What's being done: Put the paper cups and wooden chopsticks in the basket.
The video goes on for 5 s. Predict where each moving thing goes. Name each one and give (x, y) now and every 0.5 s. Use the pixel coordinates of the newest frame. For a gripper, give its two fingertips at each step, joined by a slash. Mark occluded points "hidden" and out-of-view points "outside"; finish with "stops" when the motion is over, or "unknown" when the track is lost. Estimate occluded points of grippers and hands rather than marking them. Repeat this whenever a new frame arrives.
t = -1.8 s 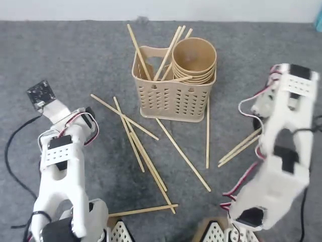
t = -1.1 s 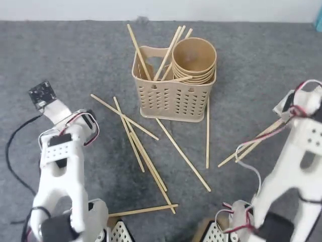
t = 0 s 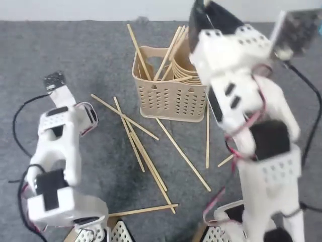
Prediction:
wooden chopstick: (190, 28) (167, 45) (167, 51) (167, 56) (167, 60) stops
wooden chopstick: (251, 142) (251, 142) (251, 142) (251, 142) (251, 142) (251, 142) (251, 142) (252, 142) (249, 141) (245, 138) (242, 134)
left gripper: (80, 124)/(90, 118) (87, 119)/(98, 114) (87, 119)/(98, 114) (87, 119)/(98, 114) (87, 119)/(98, 114) (87, 119)/(98, 114) (88, 119)/(100, 114) (89, 119)/(101, 114) (89, 119)/(101, 114) (89, 115)/(100, 109) (91, 111)/(100, 103)
right gripper: (200, 0)/(208, 2) (177, 1)/(184, 2) (204, 37)/(214, 40) (231, 73)/(243, 78) (252, 106)/(265, 114) (247, 125)/(259, 134) (254, 128)/(264, 137) (260, 129)/(266, 136) (260, 131)/(263, 135) (254, 129)/(257, 132) (250, 125)/(253, 128)

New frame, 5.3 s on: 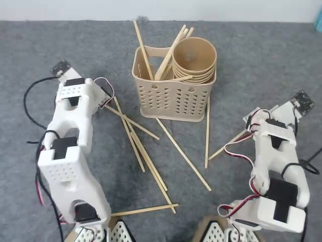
wooden chopstick: (243, 133) (243, 133) (243, 133) (245, 130) (253, 114) (261, 99) (221, 58) (188, 25) (170, 33) (169, 44) (169, 52)
wooden chopstick: (125, 117) (116, 129) (113, 128) (109, 125) (105, 124) (100, 123) (100, 123) stops
left gripper: (94, 109)/(103, 101) (94, 110)/(97, 108) (93, 110)/(96, 107) (93, 107)/(96, 105) (91, 104)/(94, 102) (89, 100)/(92, 99) stops
right gripper: (250, 124)/(253, 127) (250, 124)/(253, 127) (250, 124)/(253, 127) (252, 121)/(255, 124) (259, 105)/(263, 108) (267, 89)/(271, 93) (227, 30)/(234, 32) (188, 3)/(195, 3) (172, 0)/(178, 0) (171, 0)/(177, 0) (183, 37)/(193, 37)

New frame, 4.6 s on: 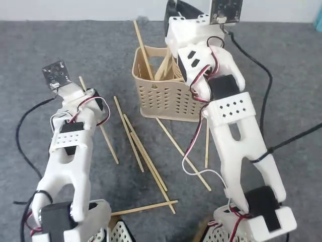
wooden chopstick: (170, 46) (169, 53) (168, 60) stops
wooden chopstick: (99, 120) (99, 120) (99, 120) (99, 121) (90, 108) (69, 76) (88, 57) (118, 41) (139, 35) (146, 46) (152, 56)
left gripper: (88, 98)/(92, 97) (88, 98)/(92, 97) (88, 98)/(92, 97) (88, 99)/(92, 97) (79, 88)/(83, 86) (56, 61)/(60, 58) (75, 39)/(80, 35) (105, 18)/(110, 15) (115, 17)/(121, 14) (94, 49)/(104, 44) (73, 80)/(86, 74)
right gripper: (172, 0)/(178, 0) (186, 46)/(197, 47) (200, 93)/(216, 93) (206, 116)/(221, 117) (211, 124)/(224, 127) (216, 120)/(229, 124) (217, 119)/(230, 123) (217, 119)/(230, 123) (217, 120)/(230, 124) (217, 123)/(229, 126) (216, 127)/(229, 129)

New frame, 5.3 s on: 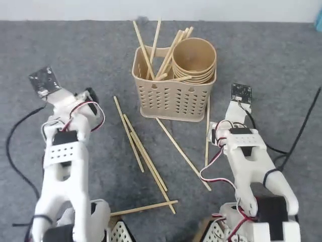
wooden chopstick: (207, 131) (207, 131) (207, 131) (222, 128) (229, 131) (229, 134) (229, 134) (229, 134) (227, 138) stops
left gripper: (78, 95)/(90, 89) (85, 100)/(97, 93) (87, 101)/(98, 94) (87, 101)/(98, 94) (87, 101)/(98, 94) (87, 101)/(98, 94) (87, 101)/(98, 94) (87, 101)/(98, 94) (87, 101)/(98, 94) (97, 107)/(108, 102) (102, 108)/(113, 103)
right gripper: (212, 129)/(224, 131) (205, 131)/(217, 132) (204, 133)/(214, 134) (219, 132)/(224, 133) (224, 131)/(231, 134) (224, 130)/(234, 134) (227, 129)/(235, 133) (227, 131)/(232, 133) (227, 131)/(231, 134) (229, 129)/(233, 131) (229, 128)/(233, 130)

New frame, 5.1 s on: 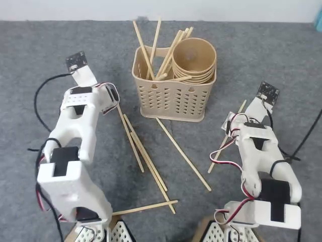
wooden chopstick: (227, 137) (227, 138) (227, 138) (227, 138) (227, 137) (241, 113) (241, 79) (202, 44) (159, 31) (149, 54) (145, 64)
wooden chopstick: (129, 134) (129, 134) (123, 137) (121, 141) (118, 145) (113, 142) (110, 139) (109, 136) stops
left gripper: (103, 108)/(114, 103) (110, 107)/(121, 103) (109, 107)/(115, 104) (110, 109)/(113, 108) (111, 112)/(115, 111) (108, 107)/(112, 106) (104, 103)/(108, 103) (103, 102)/(107, 101) stops
right gripper: (229, 128)/(233, 130) (229, 129)/(233, 131) (229, 129)/(233, 131) (229, 129)/(233, 131) (230, 128)/(233, 130) (244, 101)/(249, 104) (243, 67)/(250, 69) (204, 22)/(211, 23) (159, 1)/(167, 0) (168, 3)/(182, 1) (187, 46)/(202, 45)

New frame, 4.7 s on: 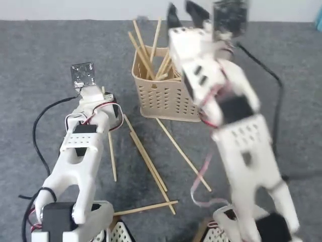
wooden chopstick: (110, 134) (110, 134) (110, 134) (88, 103) (51, 50) (81, 51) (112, 52) (143, 53) (145, 61) (142, 63) (142, 63)
left gripper: (103, 99)/(107, 99) (103, 100)/(107, 99) (103, 100)/(107, 99) (71, 69)/(76, 67) (18, 15)/(24, 12) (47, 10)/(59, 8) (77, 5)/(94, 4) (107, 0)/(129, 0) (75, 5)/(94, 4) (61, 29)/(75, 26) (83, 49)/(96, 43)
right gripper: (172, 4)/(188, 1) (196, 74)/(212, 74) (221, 144)/(235, 146) (219, 145)/(233, 148) (219, 152)/(233, 153) stops

